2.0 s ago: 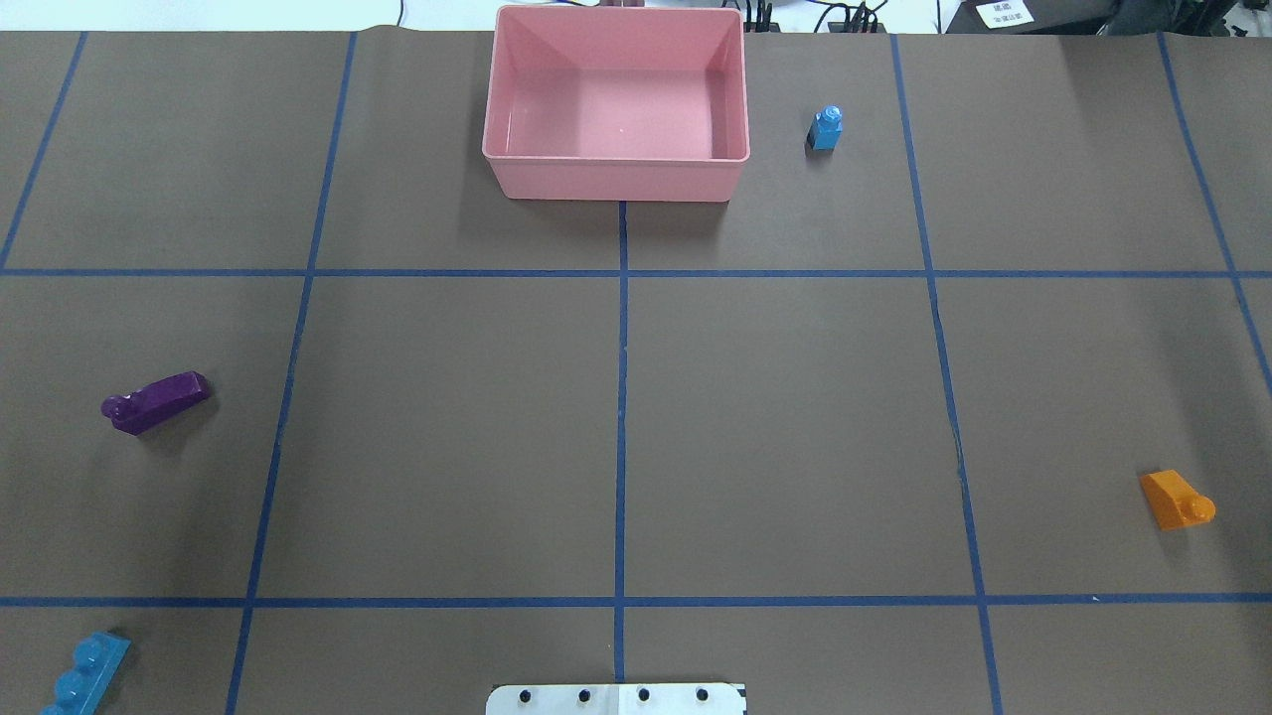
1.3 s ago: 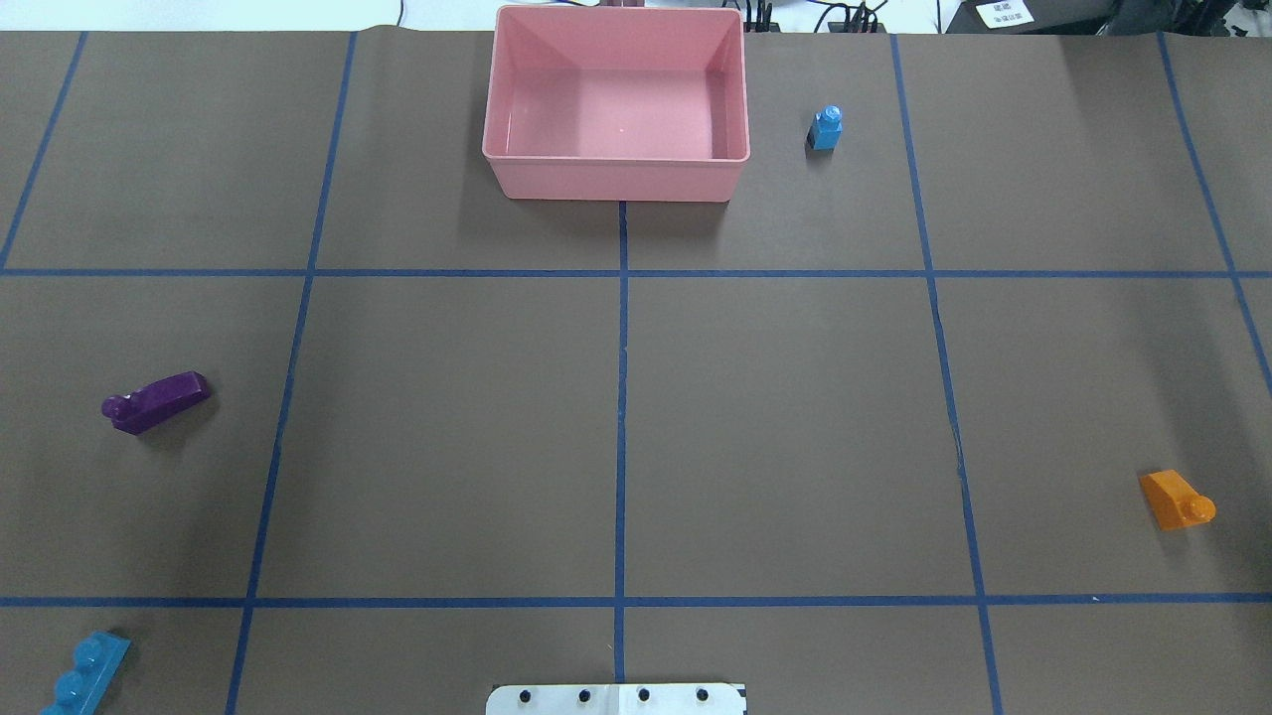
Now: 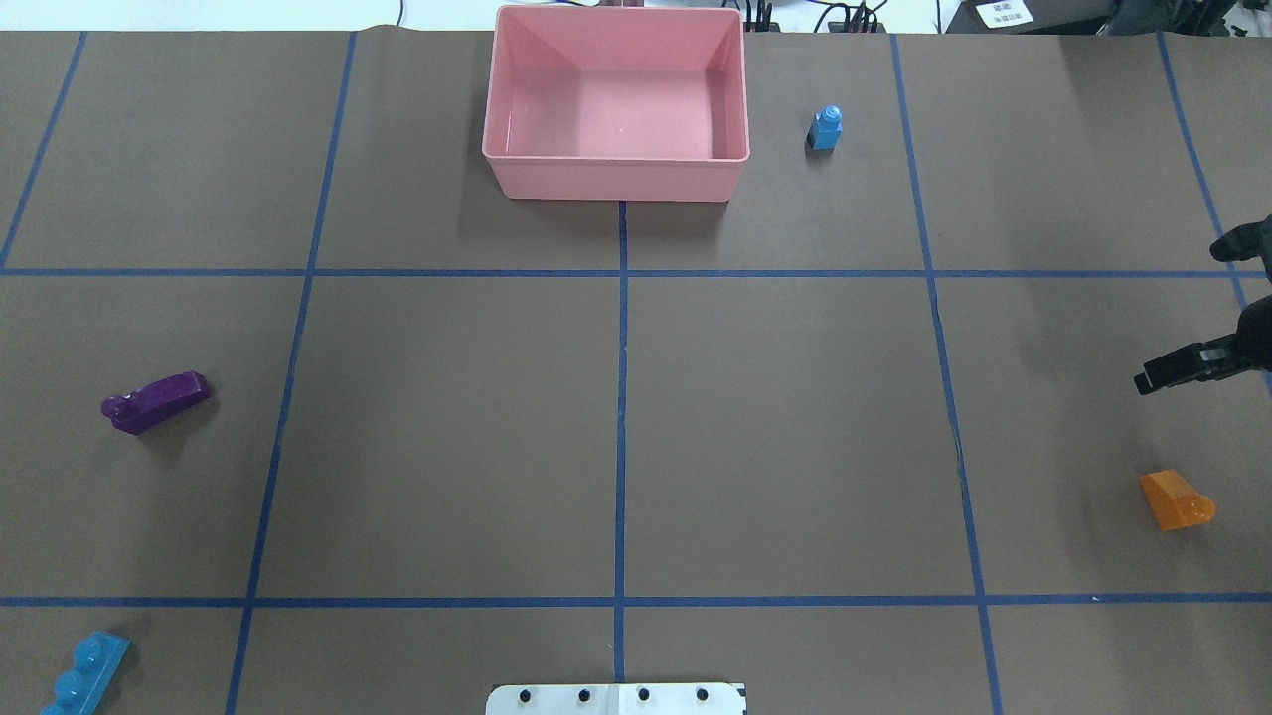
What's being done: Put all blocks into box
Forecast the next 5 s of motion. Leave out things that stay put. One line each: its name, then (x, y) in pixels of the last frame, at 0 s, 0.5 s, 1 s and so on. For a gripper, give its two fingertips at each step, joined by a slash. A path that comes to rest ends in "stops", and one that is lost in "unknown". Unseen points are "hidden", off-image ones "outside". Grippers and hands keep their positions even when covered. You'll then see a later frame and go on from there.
orange block: (1177, 498) (1177, 498) (1177, 499) (1180, 503) (1186, 446) (1144, 325) (1026, 182) (866, 117) (770, 71) (712, 36) (668, 29)
robot's left gripper: outside outside outside outside outside/(65, 296) (84, 324)/(144, 362) (104, 343)/(154, 392) (120, 367)/(166, 416) (128, 378)/(170, 427) (149, 396)/(167, 417) (153, 398)/(168, 417)
robot's right gripper: (1132, 381)/(1200, 367) (1126, 468)/(1192, 449) (1138, 494)/(1195, 477) (1146, 502)/(1170, 496) (1154, 437)/(1179, 436) (1093, 279)/(1122, 284) (981, 161)/(1013, 172) (825, 101)/(856, 116) (743, 57)/(774, 73) (685, 6)/(716, 20) (646, 6)/(675, 17)

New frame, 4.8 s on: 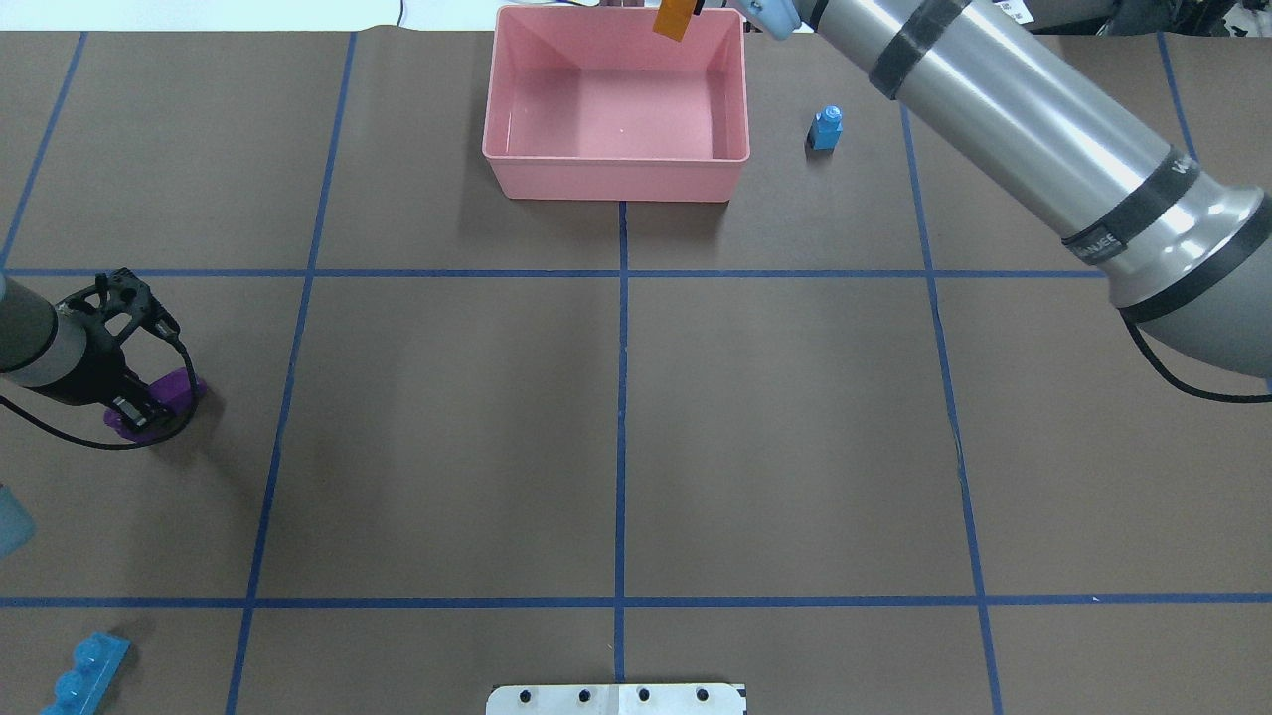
orange block: (676, 14) (656, 55) (641, 97) (636, 133) (634, 141) (634, 141) (634, 141) (636, 141) (645, 141) (654, 141) (662, 141)
purple block: (155, 403) (152, 394) (150, 364) (165, 275) (269, 152) (415, 63) (542, 44) (592, 72) (593, 94) (594, 115) (594, 135)
robot's left gripper: (150, 398)/(166, 416) (154, 399)/(170, 418) (145, 366)/(163, 384) (150, 276)/(172, 291) (249, 157)/(276, 163) (428, 56)/(455, 50) (539, 37)/(566, 30) (584, 68)/(610, 64) (592, 86)/(625, 81) (575, 72)/(643, 60) (570, 39)/(644, 23)
robot's right gripper: outside/(689, 10) (635, 34)/(662, 42) (625, 84)/(650, 88) (619, 69)/(675, 79) (687, 21)/(760, 26) (836, 20)/outside (862, 76)/(927, 53) (820, 102)/(883, 85) (786, 113)/(848, 96) (792, 127)/(847, 111) (811, 126)/(834, 120)

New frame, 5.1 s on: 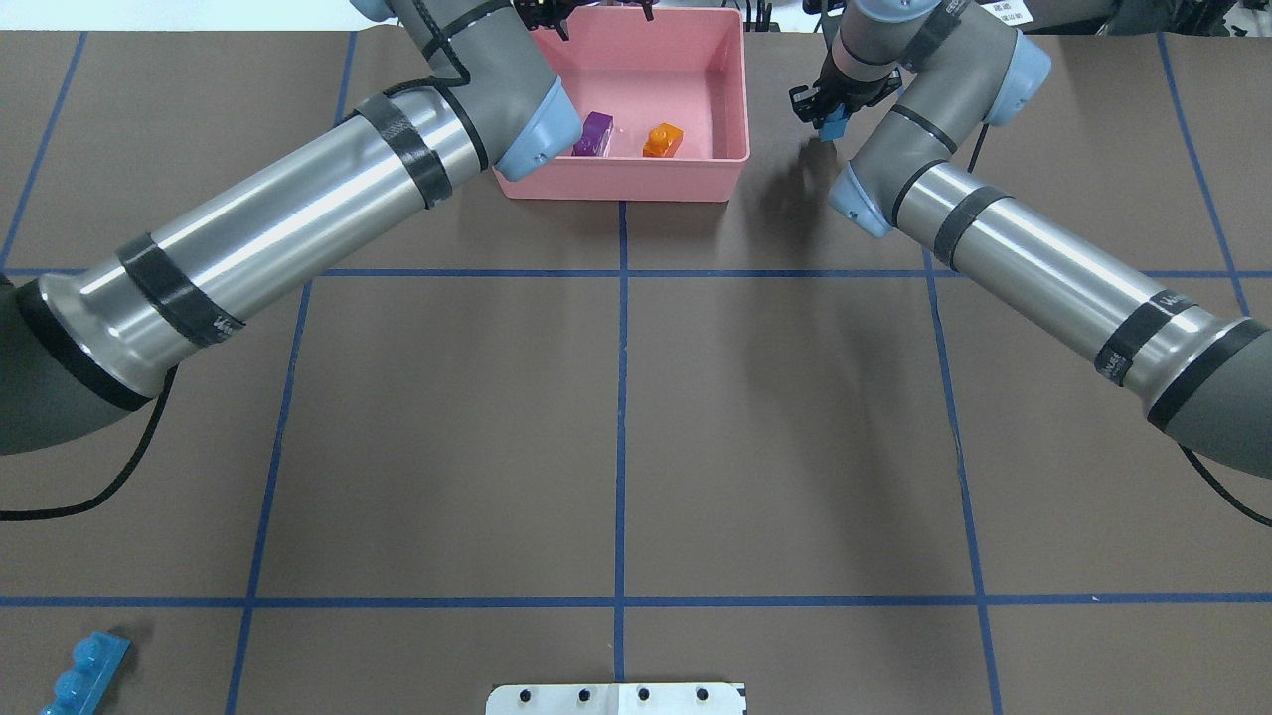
small blue block: (831, 119) (834, 77) (792, 33) (714, 48) (702, 93) (702, 105) stops
robot's left gripper: (563, 32)/(639, 15) (432, 35)/(516, 35) (233, 148)/(314, 166) (89, 247)/(175, 270) (12, 347)/(93, 372) (9, 482)/(88, 499) outside/(53, 577) (18, 607)/(96, 623) (36, 640)/(111, 662) (34, 663)/(109, 689) (38, 679)/(106, 705)
robot's right gripper: (812, 121)/(835, 116) (819, 79)/(843, 75) (762, 27)/(789, 27) (687, 48)/(713, 47) (649, 61)/(708, 60) (648, 33)/(722, 38) (733, 68)/(816, 66) (901, 181)/(984, 165) (1003, 252)/(1084, 234) (1046, 285)/(1126, 268) (1080, 315)/(1160, 299)

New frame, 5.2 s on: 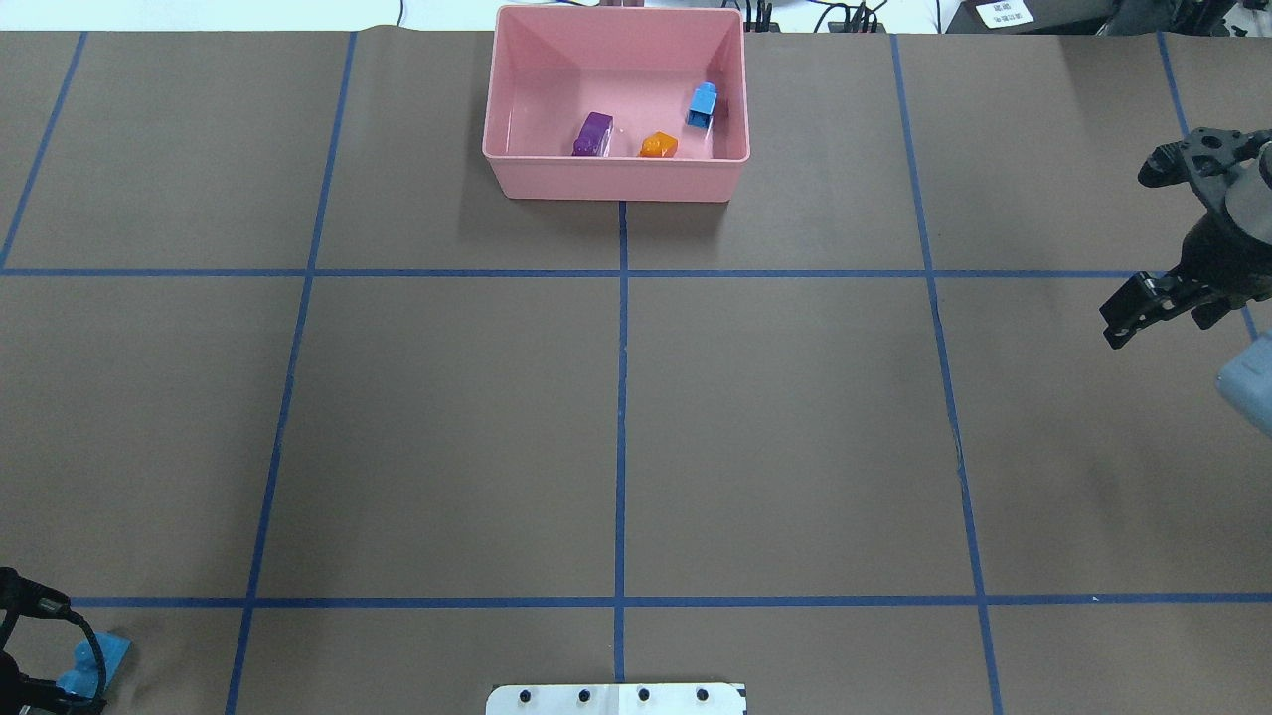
long blue block: (82, 681) (87, 683) (94, 685) (127, 658) (205, 615) (304, 541) (389, 457) (500, 310) (579, 124) (582, 66) (574, 50)
robot's left gripper: (49, 689)/(101, 710) (61, 694)/(94, 707) (72, 697)/(93, 705) (103, 668)/(125, 673) (182, 618)/(204, 621) (295, 538)/(319, 540) (396, 424)/(419, 423) (505, 259)/(528, 255) (566, 100)/(588, 93) (566, 49)/(586, 42) (557, 34)/(577, 28)
robot's right gripper: (1103, 336)/(1183, 318) (1152, 374)/(1231, 350) (1240, 387)/outside outside outside outside outside outside outside outside outside

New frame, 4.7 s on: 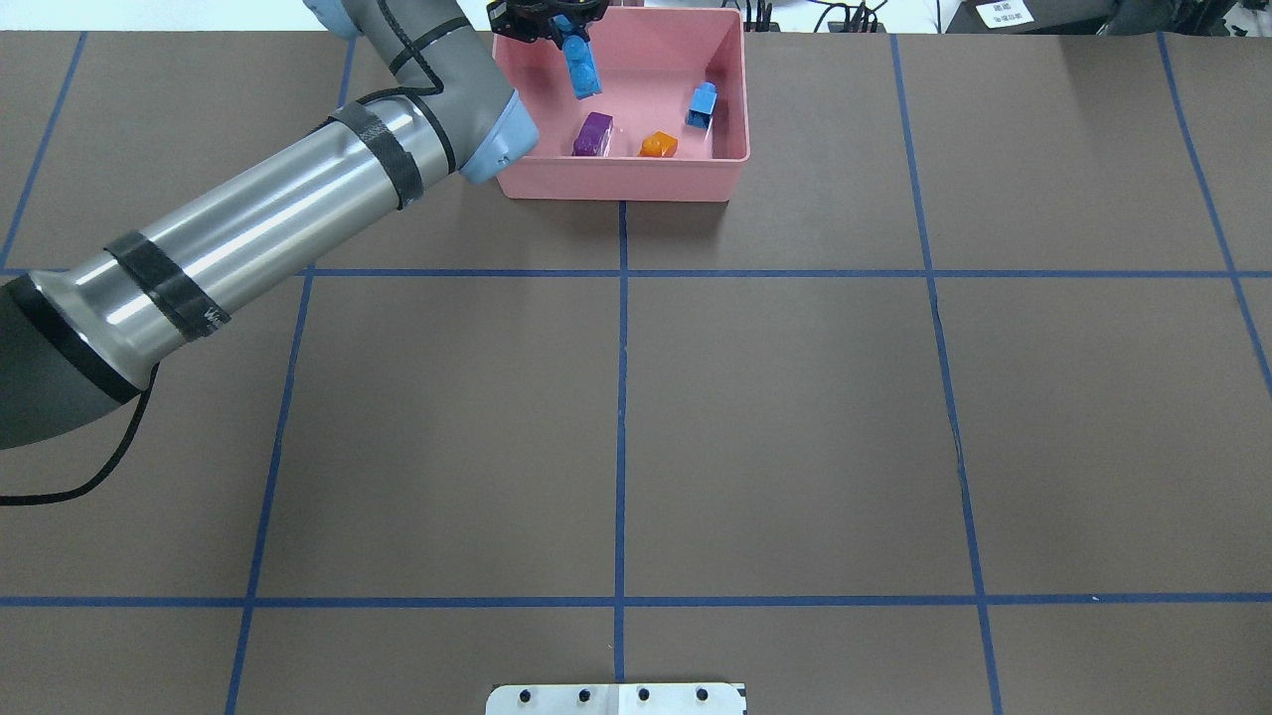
long blue block: (576, 56) (573, 46) (571, 40) (576, 43) (595, 60) (615, 78) (628, 89) stops
robot's left gripper: (561, 43)/(581, 37) (556, 31)/(576, 25) (555, 27)/(575, 21) (558, 26)/(578, 20) (566, 28)/(587, 23) (557, 36)/(618, 19) (560, 31)/(630, 11) (571, 43)/(641, 23) (583, 60)/(652, 39) stops

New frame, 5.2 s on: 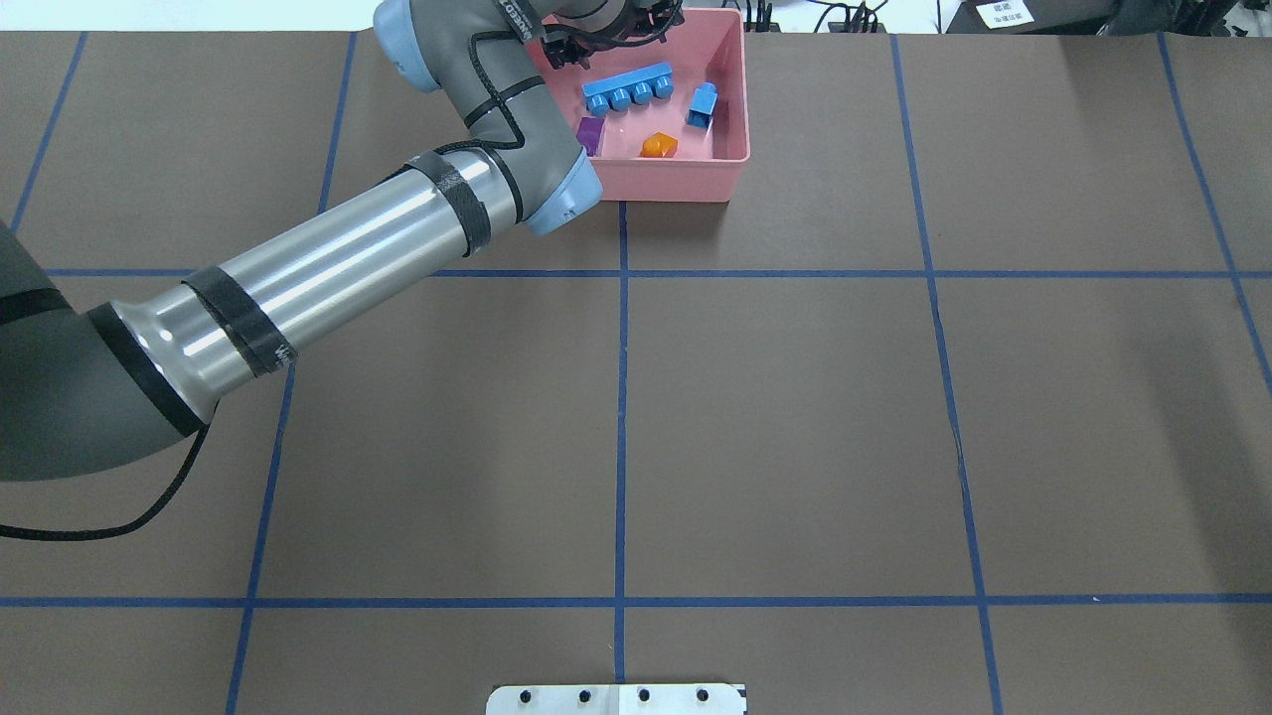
green block: hidden hidden hidden (884, 76) (798, 69) (701, 62) (619, 88) (606, 135) stops
robot's left gripper: (585, 60)/(654, 36) (564, 37)/(633, 11) (391, 8)/outside (152, 79)/(230, 71) outside/(23, 194) outside outside outside outside outside outside
robot's right gripper: outside outside (1189, 65)/(1216, 56) (881, 50)/(907, 45) outside (645, 21)/(668, 18) (602, 30)/(642, 27) outside (806, 12)/outside (997, 97)/(1080, 84) (1180, 127)/(1266, 118)

